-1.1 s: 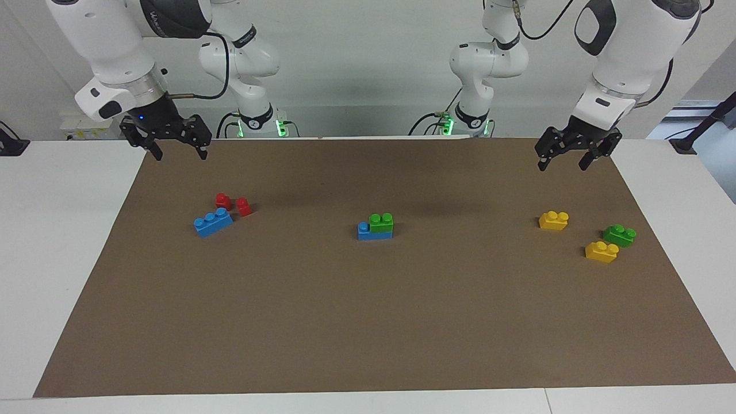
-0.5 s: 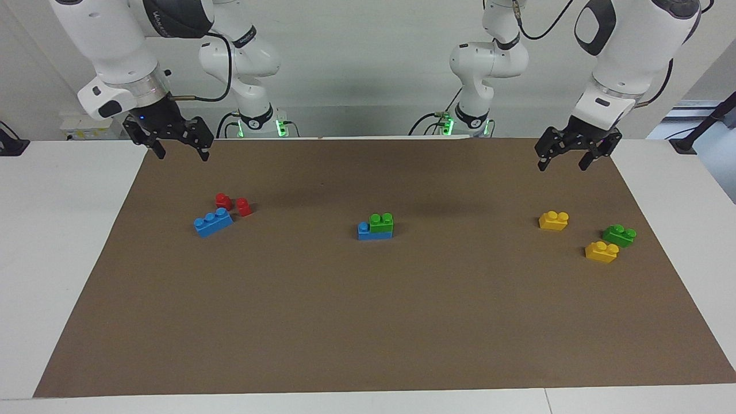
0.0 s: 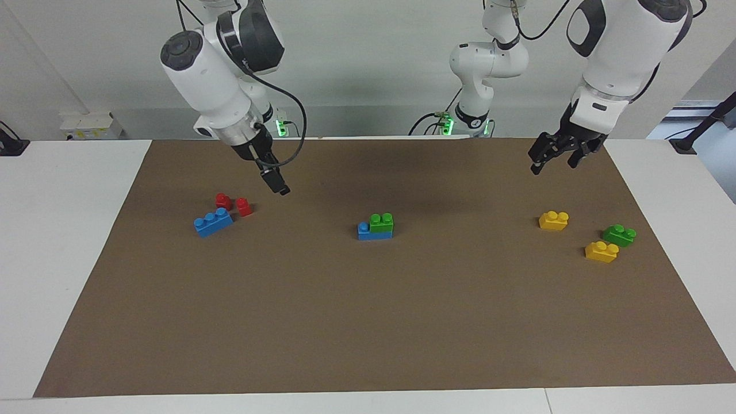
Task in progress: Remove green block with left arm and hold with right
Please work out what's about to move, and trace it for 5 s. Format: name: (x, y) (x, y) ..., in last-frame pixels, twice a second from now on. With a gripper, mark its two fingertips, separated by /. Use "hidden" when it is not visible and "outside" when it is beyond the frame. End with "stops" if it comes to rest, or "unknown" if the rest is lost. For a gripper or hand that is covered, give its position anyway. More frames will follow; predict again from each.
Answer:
green block: (382, 223) (382, 223) (382, 223) (382, 223) (382, 223) (381, 223) (382, 225) (387, 220) (423, 214) (488, 217) (516, 233)
long blue block: (375, 232) (375, 232) (375, 232) (375, 232) (375, 232) (375, 232) (376, 233) (376, 233) (342, 237) (264, 244) (239, 244)
robot's left gripper: (538, 171)/(572, 165) (466, 178)/(483, 158) (418, 193)/(418, 169) (402, 216)/(393, 191) (399, 223)/(388, 199) (390, 232)/(380, 209) (389, 233)/(381, 214) (383, 229)/(380, 220) (424, 206)/(421, 196) (487, 218)/(487, 208) (536, 242)/(538, 232)
robot's right gripper: (273, 165)/(284, 191) (314, 196)/(315, 225) (335, 211)/(335, 238) (350, 215)/(352, 241) (361, 220)/(363, 244) (365, 229)/(365, 239) (365, 230)/(365, 239) (365, 230)/(365, 239) (360, 233)/(360, 243) (254, 246)/(255, 256) (223, 240)/(222, 250)

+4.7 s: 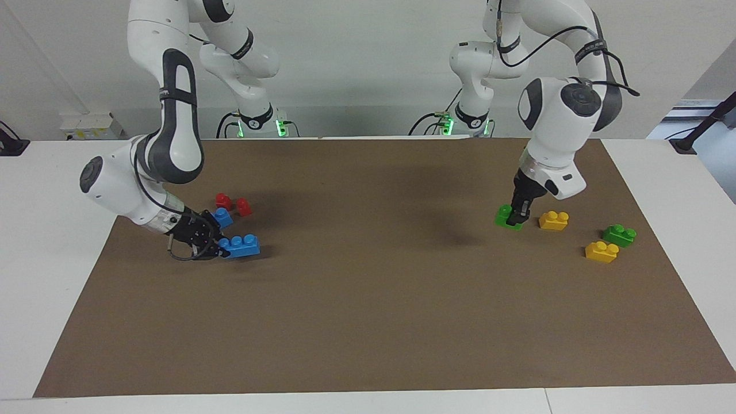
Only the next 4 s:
green block: (509, 217) (519, 240) (526, 258) stops
robot's left gripper: (510, 224)/(511, 214) (538, 249)/(540, 239) (527, 264)/(530, 255) (527, 268)/(539, 249) (540, 251)/(560, 234) (550, 195)/(584, 189) (546, 163)/(581, 159) (541, 158)/(576, 155) (540, 158)/(576, 155)
robot's right gripper: (229, 245)/(229, 255) (224, 239)/(223, 249) (230, 241)/(229, 250) (230, 232)/(230, 259) (203, 215)/(211, 239) (163, 178)/(198, 186) (149, 147)/(191, 148) (152, 150)/(193, 151) (162, 149)/(201, 151)

